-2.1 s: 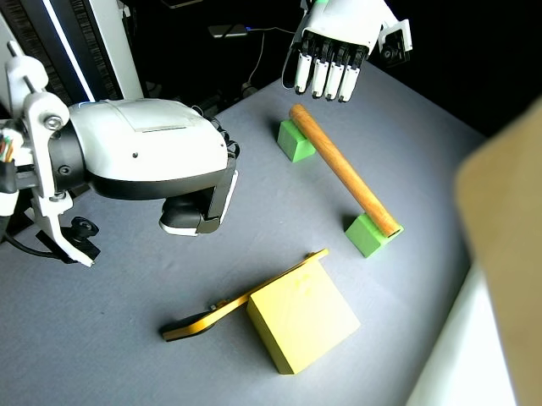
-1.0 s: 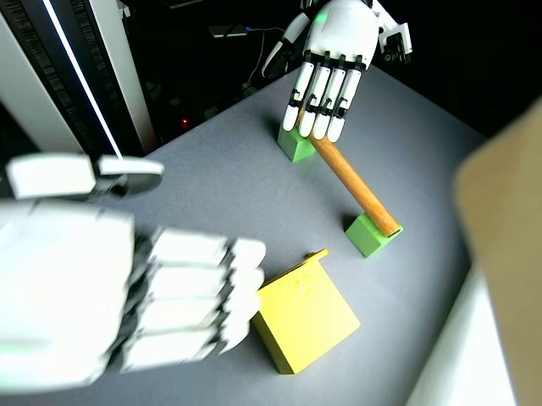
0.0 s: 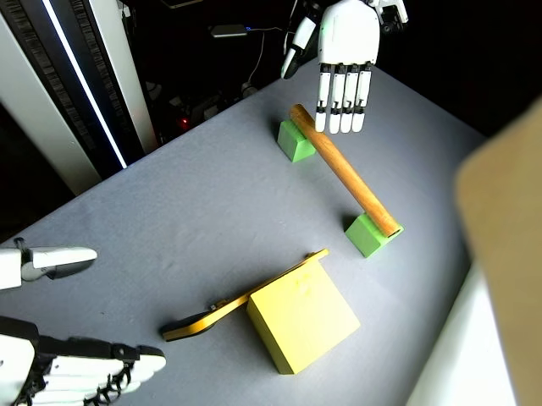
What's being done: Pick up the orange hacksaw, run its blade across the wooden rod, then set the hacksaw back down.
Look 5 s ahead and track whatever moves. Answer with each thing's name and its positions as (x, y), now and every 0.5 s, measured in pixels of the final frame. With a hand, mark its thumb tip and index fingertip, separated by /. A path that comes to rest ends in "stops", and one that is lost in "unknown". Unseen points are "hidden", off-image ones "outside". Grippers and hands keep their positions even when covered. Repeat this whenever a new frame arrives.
orange hacksaw: (238, 299) (238, 299) (238, 299) (238, 299) (238, 299) (238, 299) (238, 299) (238, 296) (238, 282) (236, 273) (266, 259)
left robot hand: (97, 255)/(165, 359) (119, 287)/(191, 383) (142, 284)/(209, 379) (157, 290)/(215, 379) (183, 297)/(236, 384) (214, 284)/(268, 365) (221, 286)/(272, 359) (228, 293)/(268, 347) (224, 291)/(237, 295) (210, 284)/(225, 283) (243, 265)/(264, 261)
right robot hand: (284, 78)/(319, 131) (282, 77)/(317, 130) (280, 77)/(314, 130) (279, 79)/(311, 131) stops

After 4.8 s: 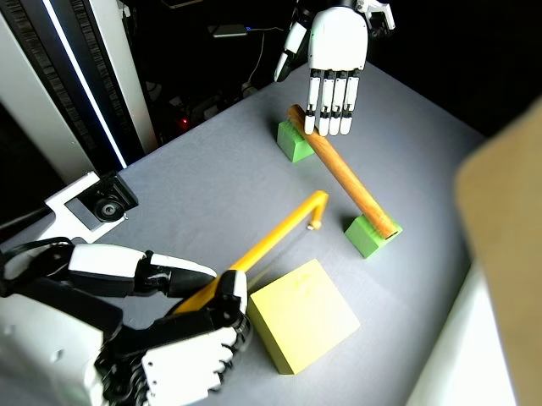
orange hacksaw: (245, 267) (299, 246) (324, 216) (329, 191) (331, 175) (331, 178) (338, 178) (352, 170) (337, 180) (301, 204) (261, 213)
left robot hand: (217, 276)/(236, 272) (283, 250)/(306, 244) (312, 212)/(333, 206) (316, 187)/(335, 183) (321, 171)/(338, 168) (315, 176)/(330, 175) (317, 178)/(332, 179) (335, 170)/(350, 170) (318, 182)/(332, 182) (275, 210)/(288, 211) (238, 214)/(252, 217)

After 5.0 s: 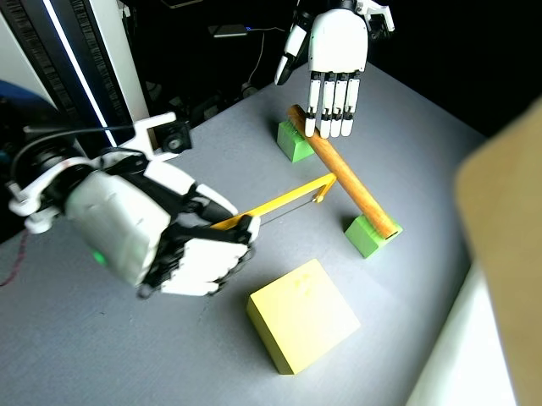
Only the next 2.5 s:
orange hacksaw: (261, 213) (229, 235) (216, 242) (213, 265) stops
left robot hand: (238, 214)/(252, 217) (202, 241)/(209, 244) (194, 233)/(203, 255) (204, 189)/(234, 283) (208, 111)/(272, 211) (172, 131)/(185, 166)
right robot hand: (277, 85)/(309, 137) (277, 85)/(309, 137) (276, 86)/(308, 137) (275, 86)/(307, 138) (275, 84)/(300, 133) (284, 70)/(284, 93)

